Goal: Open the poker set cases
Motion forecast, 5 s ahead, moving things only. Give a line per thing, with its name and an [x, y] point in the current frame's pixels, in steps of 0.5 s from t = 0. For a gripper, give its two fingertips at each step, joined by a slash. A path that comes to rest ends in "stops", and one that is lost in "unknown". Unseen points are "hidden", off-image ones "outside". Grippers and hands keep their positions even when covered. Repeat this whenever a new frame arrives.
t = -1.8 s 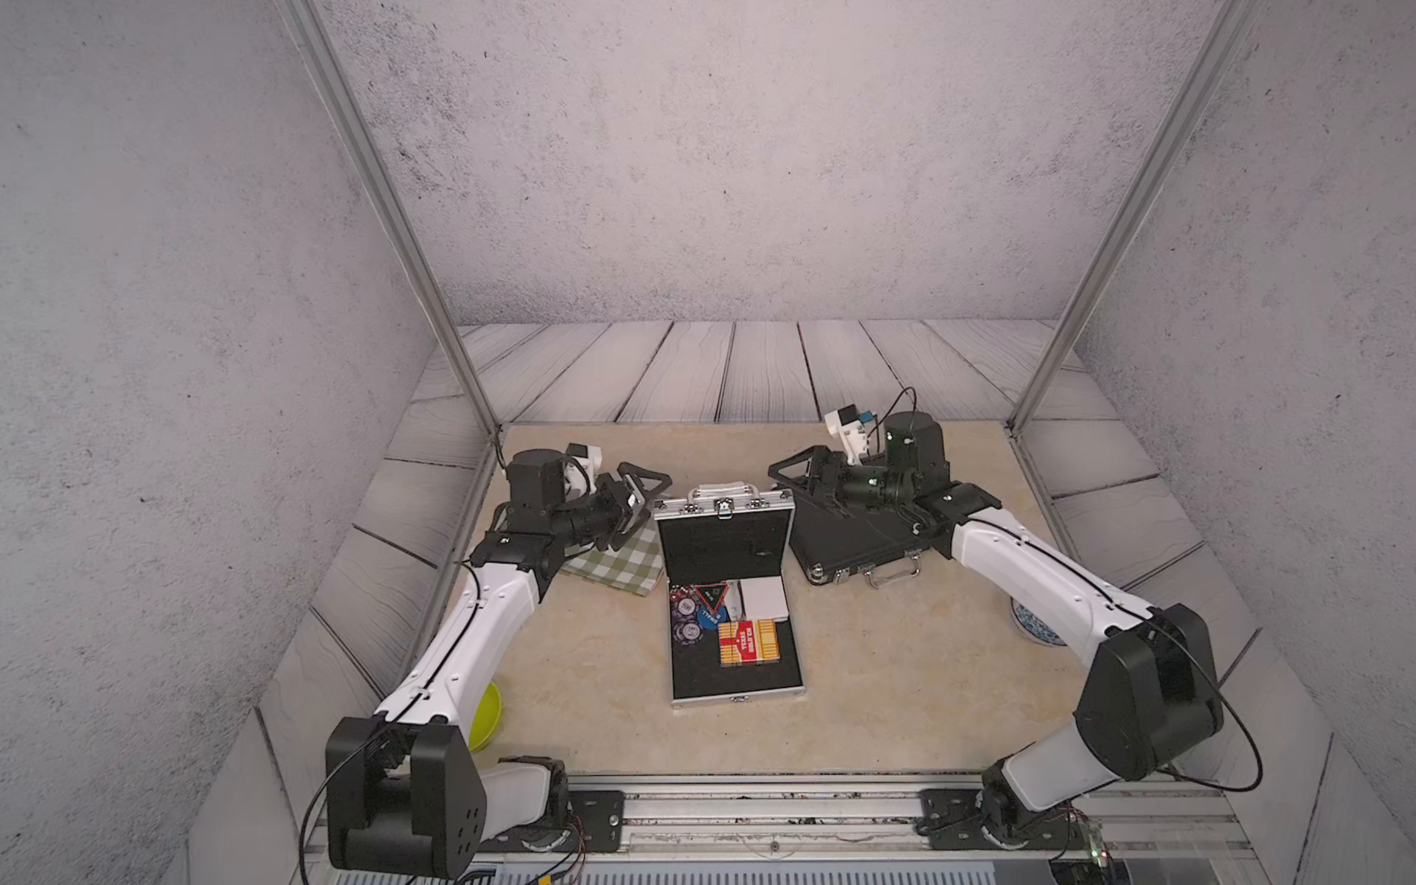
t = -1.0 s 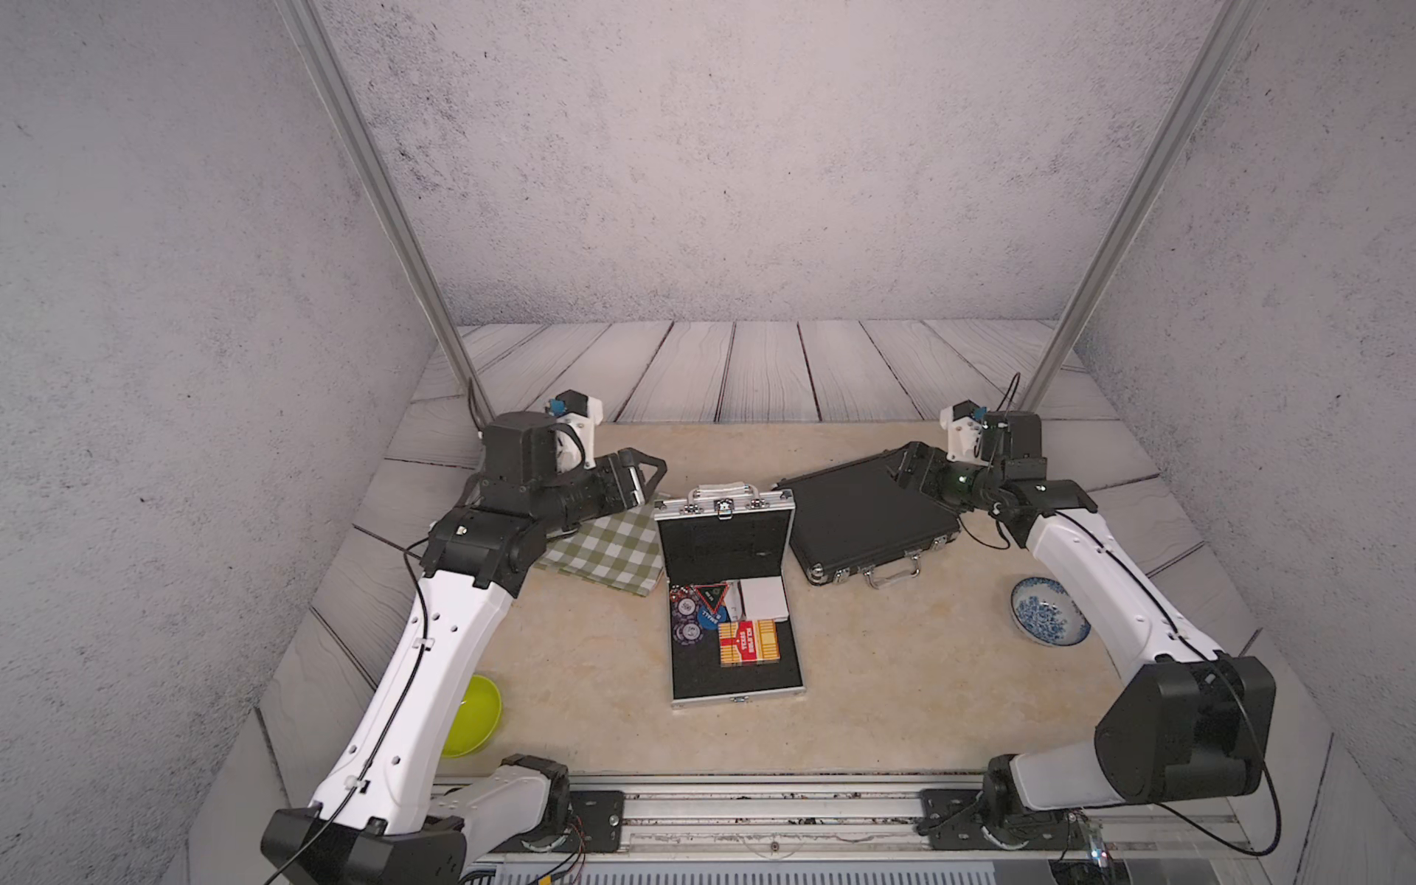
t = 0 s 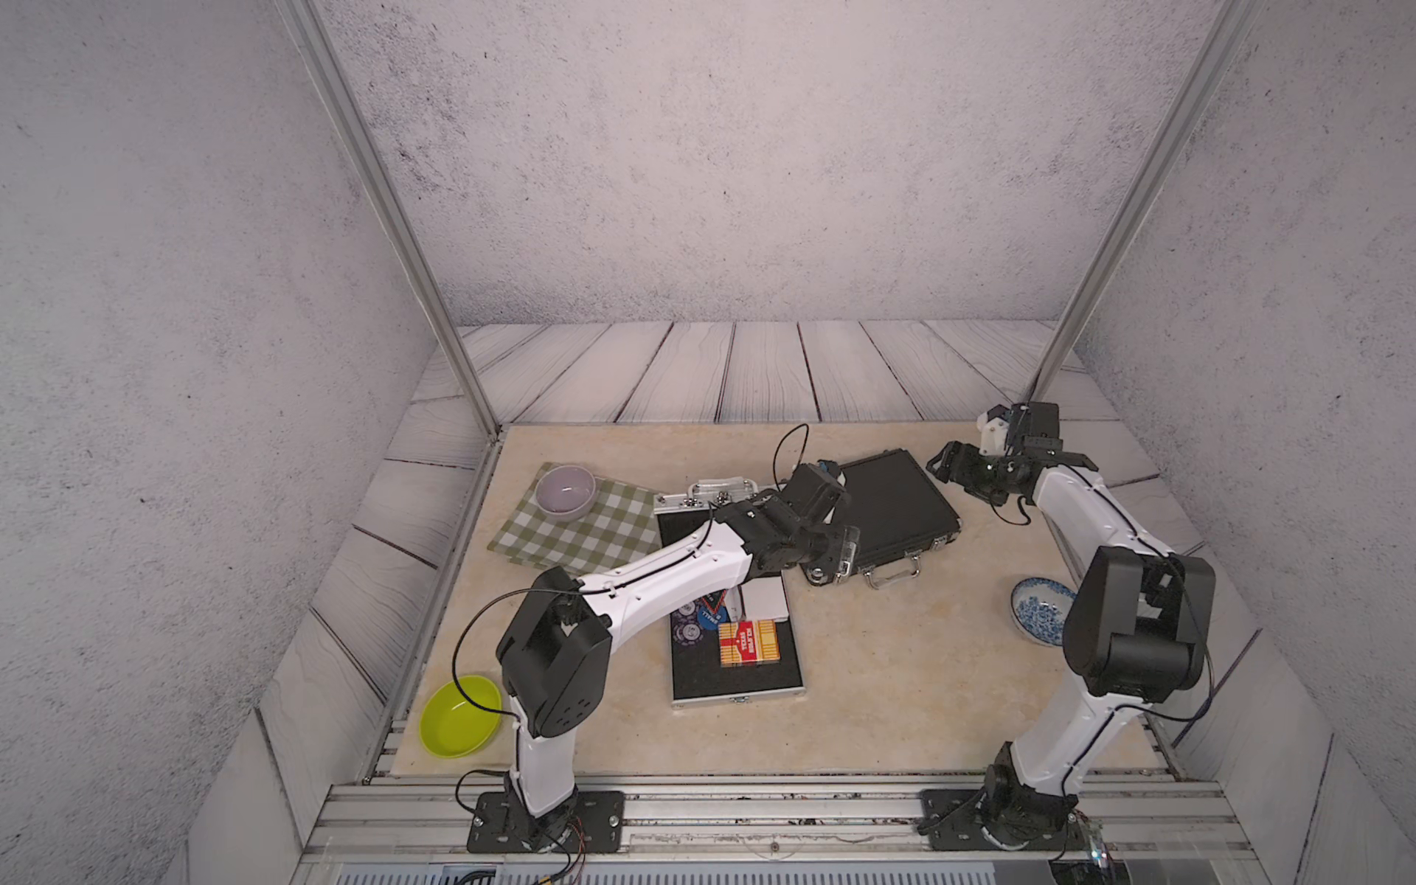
black poker case: [870, 516] [870, 516] [870, 516] [870, 516] [870, 516] [870, 516] [870, 516] [875, 519] [881, 536] [883, 553] [885, 566]
robot's left gripper: [816, 539]/[857, 549] [805, 538]/[847, 539] [804, 555]/[845, 551] [811, 552]/[851, 546] [809, 556]/[851, 547] [808, 556]/[851, 547] [806, 561]/[847, 551] [808, 556]/[847, 550] [805, 563]/[844, 562] [803, 567]/[843, 567] [799, 596]/[844, 602]
robot's right gripper: [925, 464]/[960, 480] [921, 472]/[955, 489] [917, 479]/[950, 497] [917, 484]/[947, 501] [917, 484]/[946, 501] [917, 485]/[947, 503] [917, 488]/[947, 505] [926, 503]/[952, 518] [936, 537]/[964, 553] [936, 559]/[971, 581] [931, 560]/[971, 588]

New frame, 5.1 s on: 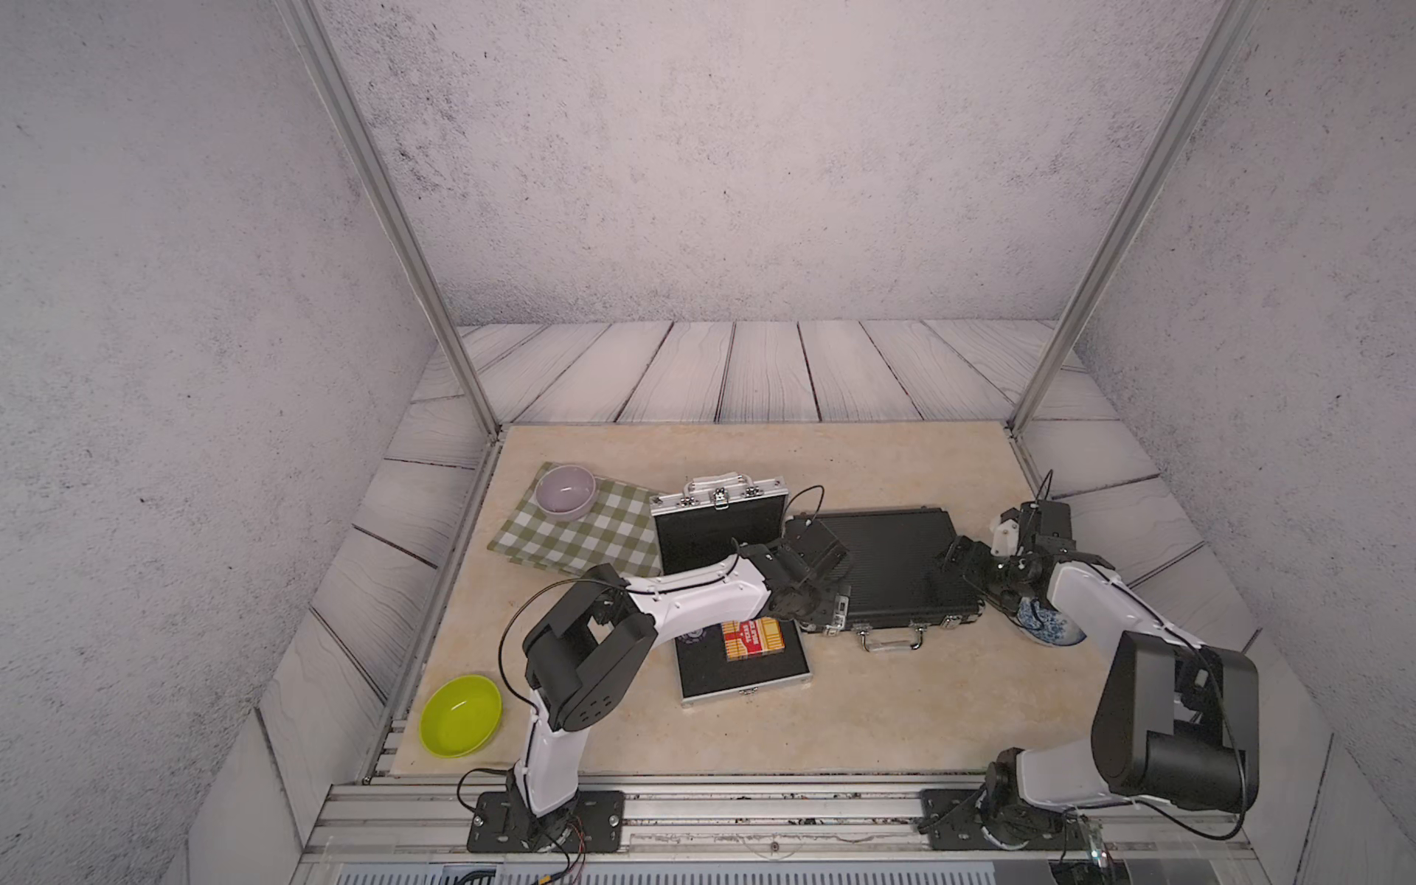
robot's left gripper: [800, 603]/[845, 611] [798, 603]/[845, 612] [810, 609]/[859, 624] [811, 602]/[861, 616] [831, 577]/[864, 593] [825, 580]/[857, 595] [827, 564]/[859, 578] [827, 561]/[860, 574] [829, 559]/[861, 572] stops
robot's right gripper: [931, 561]/[971, 588] [931, 568]/[973, 596] [924, 556]/[965, 584] [931, 583]/[964, 608] [915, 641]/[945, 670] [904, 623]/[934, 654] [906, 608]/[934, 640] [897, 610]/[914, 638] [897, 614]/[914, 640] [890, 609]/[909, 638] [891, 611]/[902, 636]

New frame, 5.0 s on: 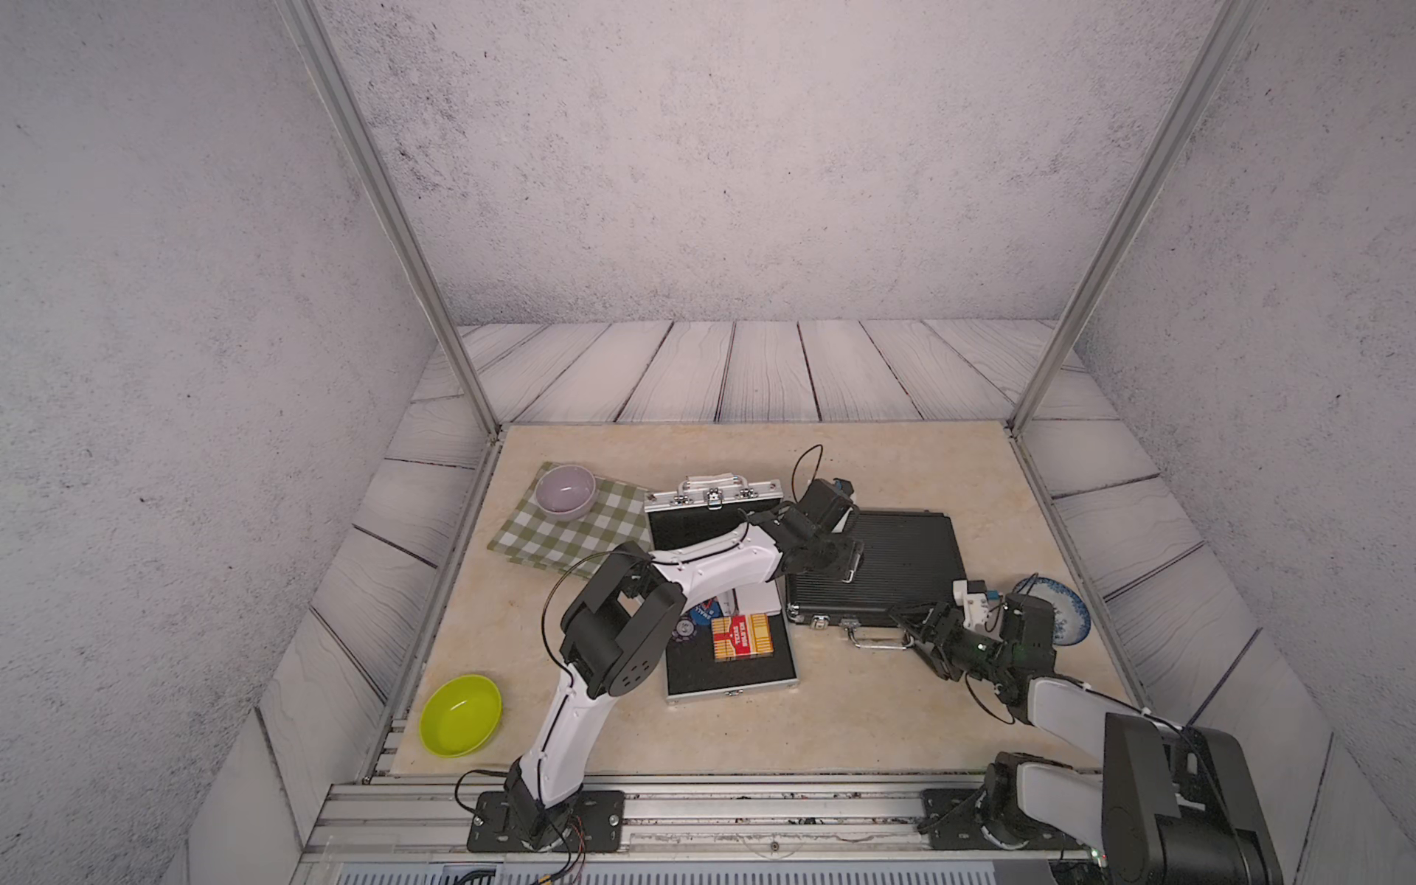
robot's right gripper: [891, 611]/[902, 636] [892, 611]/[898, 635] [891, 613]/[897, 635] [892, 611]/[900, 638] [892, 608]/[897, 632] [891, 608]/[897, 631] [888, 610]/[892, 624] [891, 619]/[895, 630] [893, 651]/[898, 670] [904, 643]/[917, 663] [890, 619]/[906, 641]

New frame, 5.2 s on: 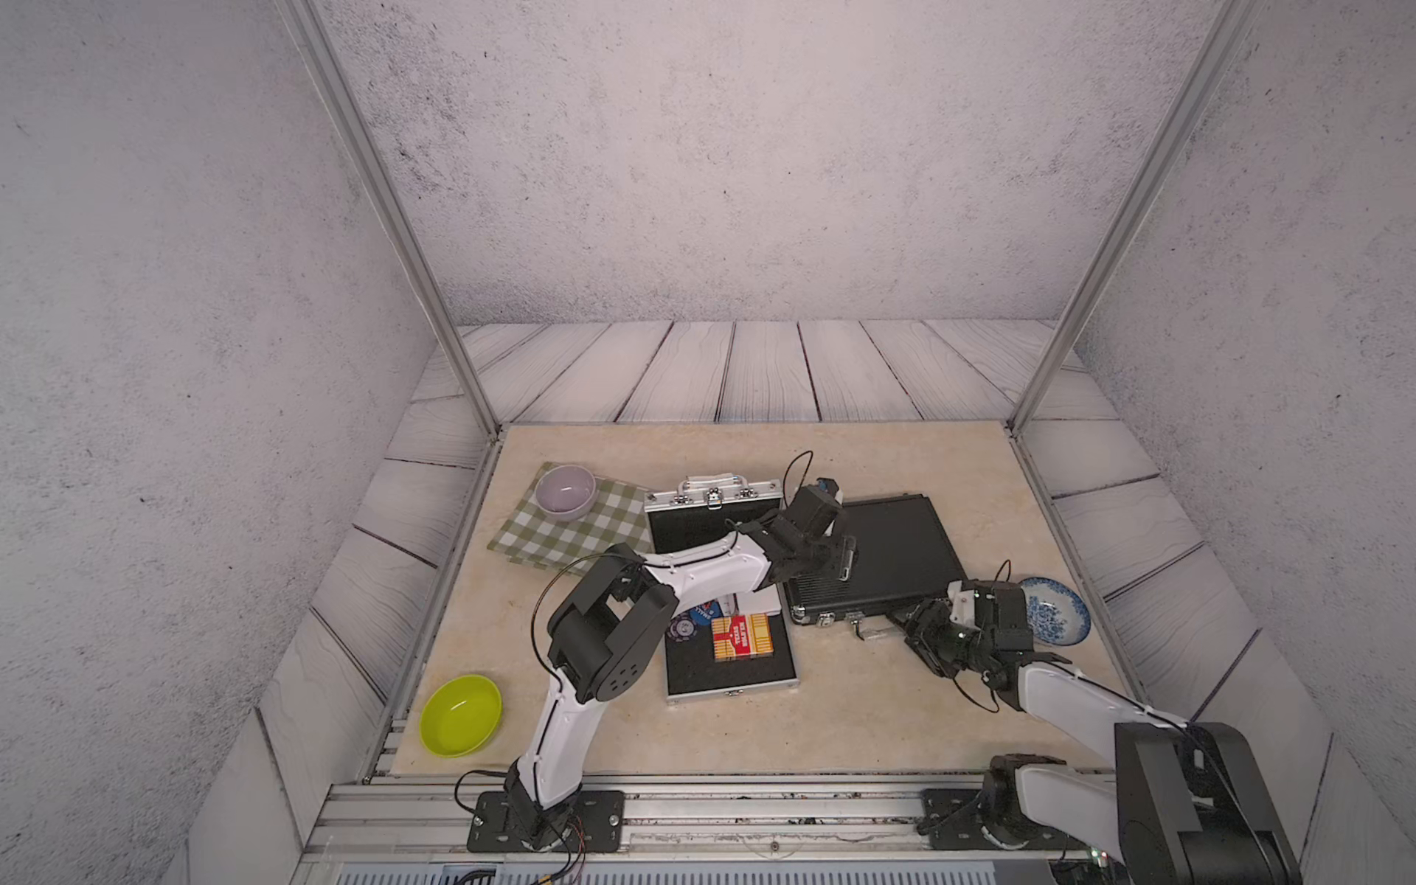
robot's left gripper: [824, 551]/[857, 558] [824, 551]/[857, 558] [821, 549]/[854, 556] [818, 548]/[851, 554] [818, 548]/[851, 554] [818, 548]/[851, 554] [818, 551]/[851, 557] [815, 519]/[852, 533] [808, 509]/[834, 554] [841, 573]/[846, 623] [833, 550]/[840, 597]
robot's right gripper: [890, 615]/[908, 640] [901, 615]/[919, 639] [894, 606]/[908, 624] [890, 613]/[898, 625] [888, 608]/[894, 619] [884, 608]/[889, 619] [889, 614]/[891, 621] [908, 606]/[908, 612] [916, 580]/[915, 586] stops

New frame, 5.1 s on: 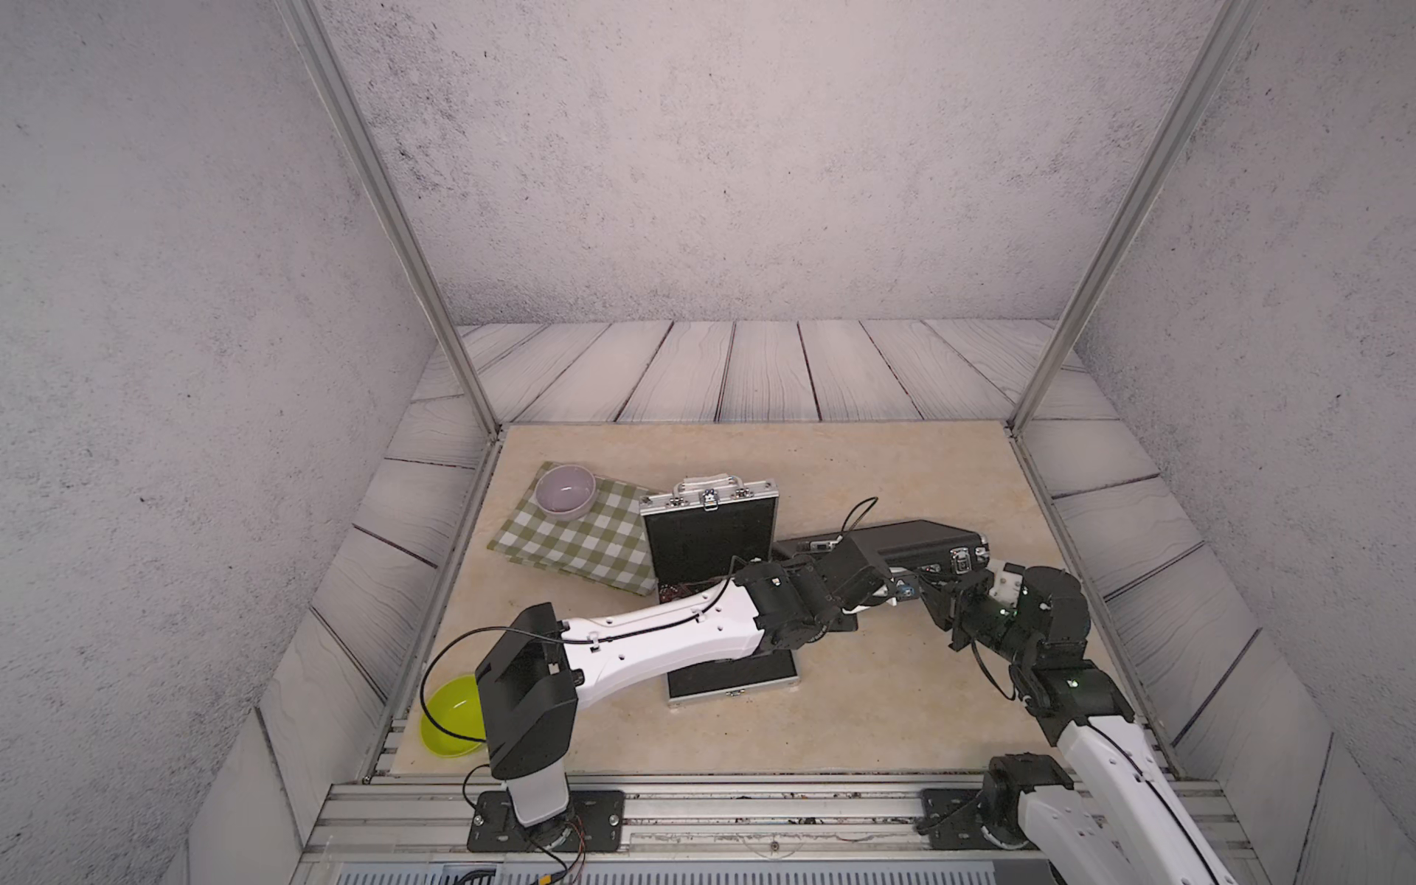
robot's left gripper: [832, 550]/[839, 599] [826, 554]/[834, 596] [826, 549]/[833, 585] [827, 553]/[832, 574] [810, 534]/[816, 568] [814, 558]/[820, 594] [817, 564]/[822, 596] [813, 575]/[815, 604] [819, 564]/[822, 591] stops

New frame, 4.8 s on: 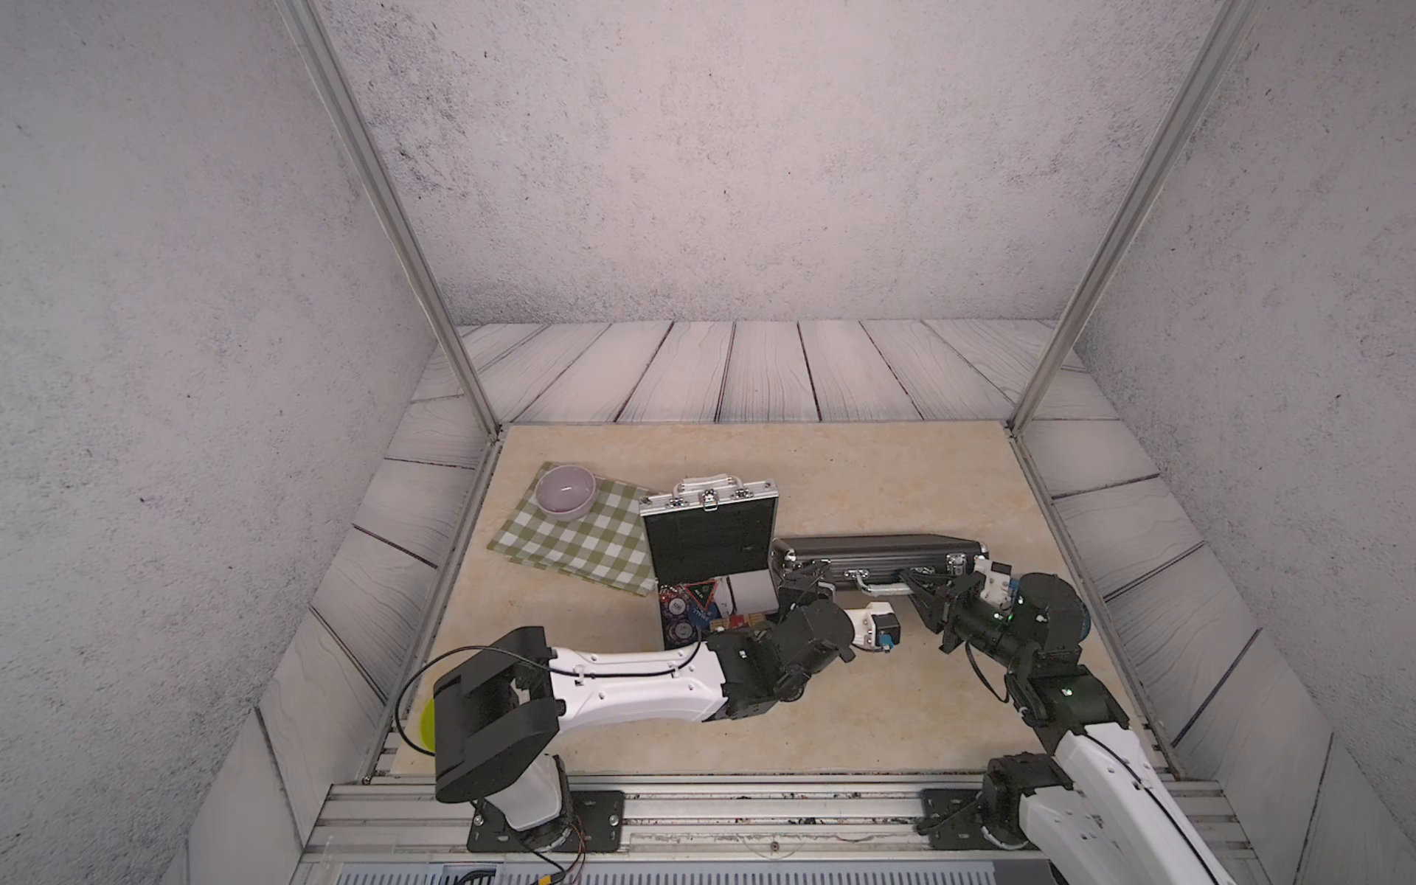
robot's left gripper: [820, 562]/[821, 586] [820, 557]/[821, 581] [810, 544]/[814, 568] [810, 546]/[815, 575] [814, 563]/[816, 593] [815, 560]/[817, 588] [819, 559]/[820, 583] [819, 559]/[820, 582] [821, 552]/[822, 575] [821, 543]/[822, 565] [824, 536]/[826, 557]

